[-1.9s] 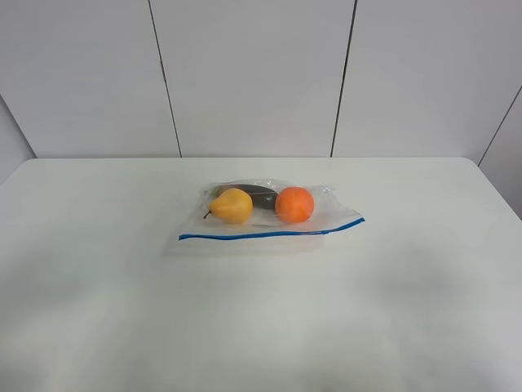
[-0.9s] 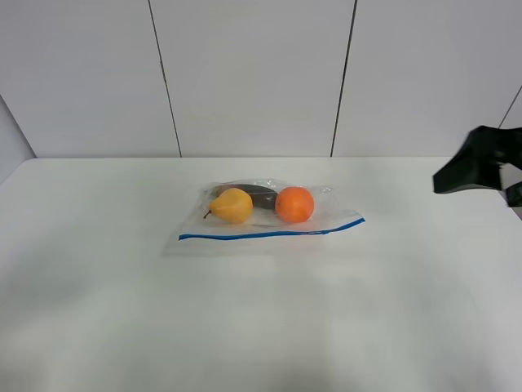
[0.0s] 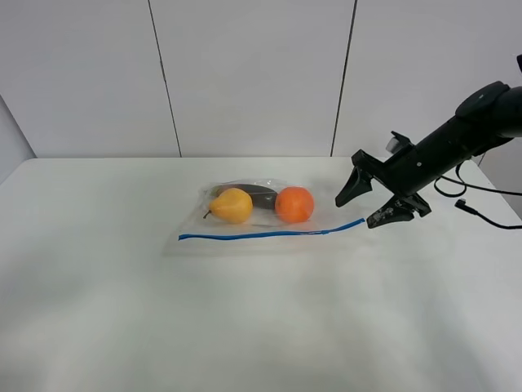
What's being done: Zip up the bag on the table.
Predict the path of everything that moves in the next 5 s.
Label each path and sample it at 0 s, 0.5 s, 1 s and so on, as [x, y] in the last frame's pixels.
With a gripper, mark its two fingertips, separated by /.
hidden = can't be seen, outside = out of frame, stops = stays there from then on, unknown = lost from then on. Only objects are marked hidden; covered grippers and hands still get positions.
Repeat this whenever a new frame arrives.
clear zip bag of fruit with blue seal: [268, 211] [268, 211] [268, 207] [266, 208] [266, 209] [261, 207] [238, 200] stops
left gripper: outside outside outside outside outside outside outside outside outside [56, 133]/[36, 122] [152, 145]/[110, 102]
right gripper: [337, 205]/[369, 225] [333, 214]/[351, 227] [338, 215]/[348, 223] [341, 219]/[347, 225] [342, 220]/[346, 225] [334, 215]/[338, 221] [303, 201]/[307, 207] [298, 198]/[302, 205] stops

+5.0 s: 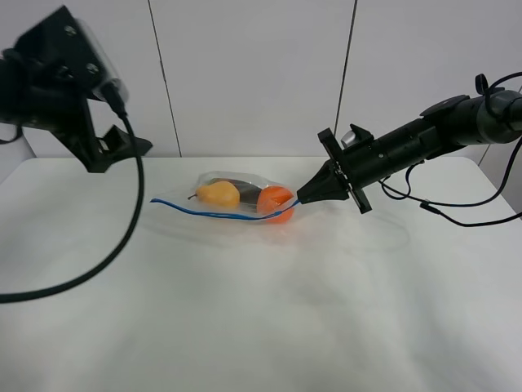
clear zip bag of fruit with blue seal: [234, 198] [234, 198] [234, 198] [234, 198] [234, 198] [234, 198] [234, 198] [237, 195] [241, 191] stops
left gripper: [152, 145]/[110, 102] [250, 208]/[222, 164] [289, 230]/[269, 194] [288, 222]/[277, 205] [283, 217]/[279, 210] [281, 216]/[278, 213] [280, 215]/[278, 212] [264, 202]/[261, 199] [231, 186]/[229, 182] [200, 178]/[197, 174] [179, 173]/[177, 170]

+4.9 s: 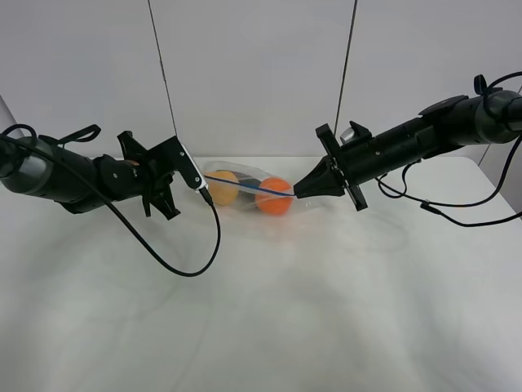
left gripper: [181, 173]/[179, 170] [172, 172]/[170, 169] [165, 178]/[159, 166] [145, 189]/[139, 173] [144, 198]/[112, 194] [118, 223]/[66, 228] [87, 221]/[25, 227] [23, 282]/[3, 286] outside outside outside
right gripper: [294, 191]/[297, 198] [294, 192]/[298, 199] [296, 194]/[300, 201] [297, 196]/[301, 202] [298, 196]/[301, 203] [298, 196]/[301, 203] [298, 196]/[301, 203] [298, 196]/[301, 203] [298, 196]/[301, 203] [296, 188]/[311, 204] [325, 176]/[363, 192]

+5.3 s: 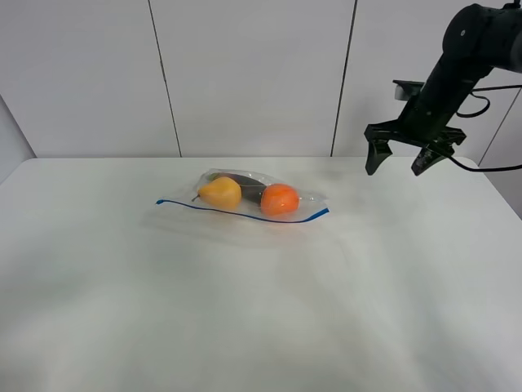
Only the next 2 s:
right gripper: [369, 174]/[416, 175] [404, 223]/[460, 223] [440, 271]/[505, 272] [491, 316]/[518, 321] outside

